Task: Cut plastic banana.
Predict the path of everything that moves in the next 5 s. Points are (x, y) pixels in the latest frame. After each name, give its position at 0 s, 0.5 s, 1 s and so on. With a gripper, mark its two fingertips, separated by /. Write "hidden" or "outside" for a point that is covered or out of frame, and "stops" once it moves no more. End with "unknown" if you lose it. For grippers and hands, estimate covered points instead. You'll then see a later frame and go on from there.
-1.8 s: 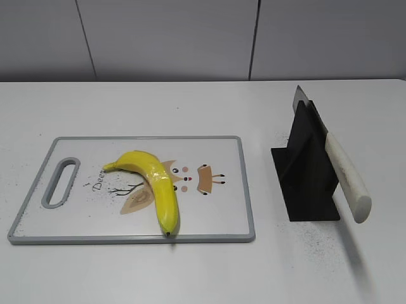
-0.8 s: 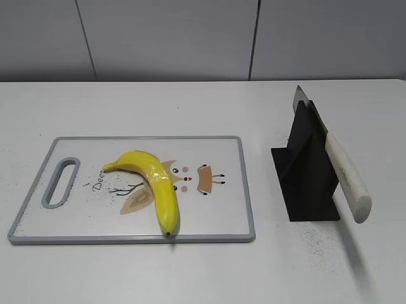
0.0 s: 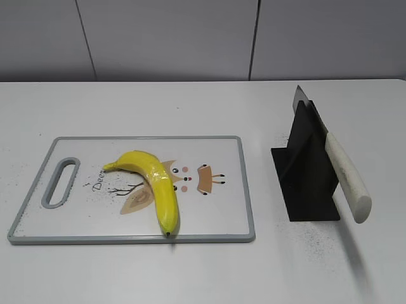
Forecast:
white-handled knife: (331, 152) (331, 152) (331, 152) (331, 152) (331, 152) (332, 149) (338, 124) (344, 84) (331, 69) (300, 83) (233, 98)
robot's right gripper: outside outside outside (345, 172)/(395, 175) (327, 200)/(369, 202) (342, 202)/(356, 202) (350, 176)/(364, 177) (360, 100)/(375, 101) (362, 85)/(375, 83) (358, 94)/(365, 86) (303, 100)/(303, 91)

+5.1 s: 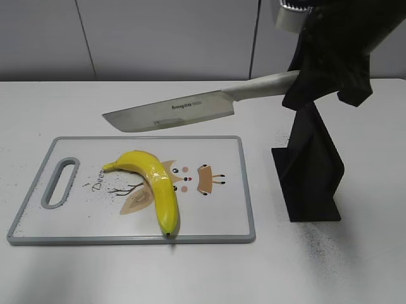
white-handled knife: (214, 101) (194, 101) (184, 96) (179, 111) (175, 141) (179, 161) (180, 135) (182, 116) (185, 113) (187, 102) (204, 75)
robot's left gripper: outside (68, 85)/(61, 131) (95, 104)/(90, 137) (95, 127)/(95, 127) (113, 166)/(113, 166) (125, 182)/(125, 182) (119, 146)/(119, 146) (116, 135)/(114, 153) (111, 100)/(122, 139) (65, 102)/(89, 127) outside/(12, 159)
robot's right gripper: (291, 103)/(290, 93) (266, 101)/(263, 91) (261, 100)/(258, 89) (250, 106)/(248, 97) (237, 149)/(236, 141) (241, 166)/(239, 158) (245, 126)/(243, 117) (246, 122)/(244, 113) (246, 118)/(245, 110) (245, 115)/(245, 106) (255, 98)/(260, 91)

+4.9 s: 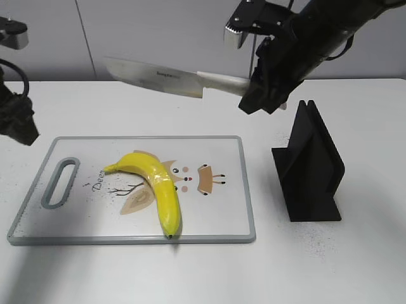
white-handled knife: (192, 83) (241, 52) (272, 62) (278, 63) (296, 46) (354, 59) (363, 99) (359, 117) (355, 126) (349, 127) (346, 128)
robot's left gripper: (2, 121)/(35, 139) outside outside outside stops
robot's right gripper: (246, 108)/(250, 101) (281, 82)/(289, 78) (305, 97)/(316, 95) (306, 99)/(317, 96) (324, 82)/(336, 80) (384, 99)/(398, 98) (396, 148)/outside (368, 171)/(382, 172) (369, 170)/(383, 171) (362, 172)/(376, 173) (359, 172)/(372, 173)

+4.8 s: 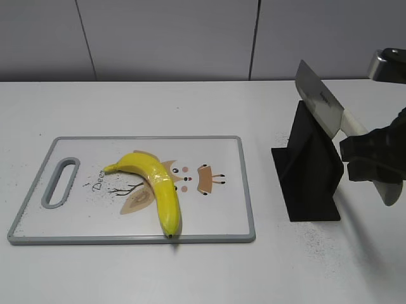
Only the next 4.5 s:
white-handled knife: (346, 128) (346, 129) (343, 137) (333, 157) stops
robot's right gripper: (359, 172)/(372, 173) (360, 169)/(373, 170) (356, 183)/(370, 184) (327, 190)/(373, 193) (351, 101)/(404, 96) outside outside stops

